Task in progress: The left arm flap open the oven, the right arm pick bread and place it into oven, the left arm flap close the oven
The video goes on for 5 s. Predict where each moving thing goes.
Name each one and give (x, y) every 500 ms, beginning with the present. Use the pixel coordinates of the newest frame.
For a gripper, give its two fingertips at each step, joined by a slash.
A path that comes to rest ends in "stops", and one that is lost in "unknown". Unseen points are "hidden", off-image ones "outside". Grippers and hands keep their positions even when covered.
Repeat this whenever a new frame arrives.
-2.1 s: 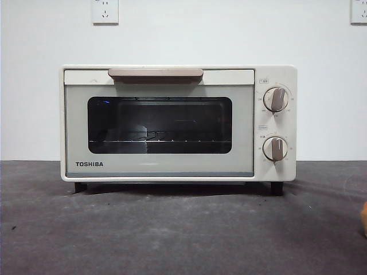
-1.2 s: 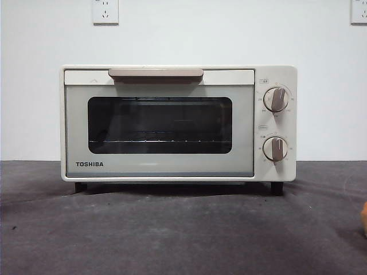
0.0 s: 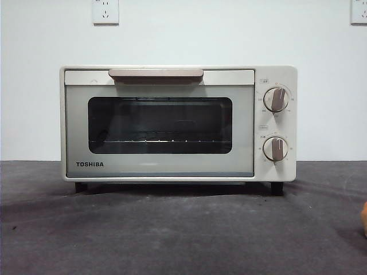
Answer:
golden bread: (365, 219) (365, 219) (365, 219) (365, 219) (365, 219) (354, 161) (352, 51) hidden hidden hidden hidden
left gripper: outside outside outside outside outside outside (132, 65)/(137, 61) (139, 67)/(143, 63) (143, 69)/(148, 65) (145, 75)/(150, 71) (141, 94)/(146, 90)
right gripper: outside outside outside outside (361, 214)/(366, 215) (361, 166)/(366, 167) outside outside outside outside outside

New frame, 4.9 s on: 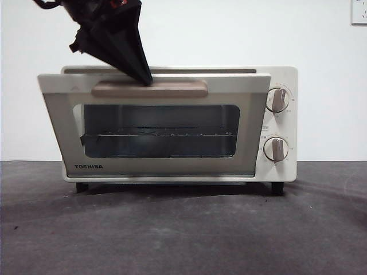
golden bread: hidden hidden hidden hidden (248, 37) (200, 95) (192, 113) (195, 122) (193, 131) stops
oven door with glass window: (157, 124) (154, 136) (151, 157) (150, 196) stops
left gripper: (147, 85)/(151, 81) (127, 117)/(132, 113) (116, 168)/(123, 162) (106, 180)/(112, 174) outside outside outside outside outside (16, 60)/(24, 54) (34, 117)/(39, 113)
right gripper: outside outside outside outside (239, 11)/(264, 33) (197, 78)/(216, 92) (190, 101)/(205, 112) (181, 95)/(210, 117) (168, 68)/(202, 98) (227, 41)/(232, 40) outside

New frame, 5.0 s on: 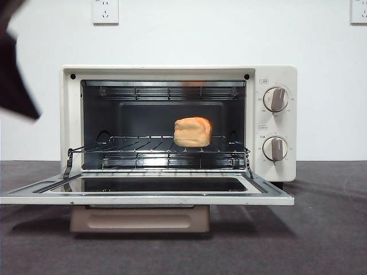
golden bread: (193, 132) (193, 132) (194, 132) (195, 127) (194, 124) (193, 127) stops
oven door with glass window: (150, 197) (150, 197) (151, 196) (151, 172) (158, 132) (161, 123) stops
left gripper: (34, 120)/(40, 115) outside (1, 220)/(4, 217) (16, 202)/(22, 197) (64, 123)/(67, 119) (82, 85)/(84, 82) outside outside outside outside outside

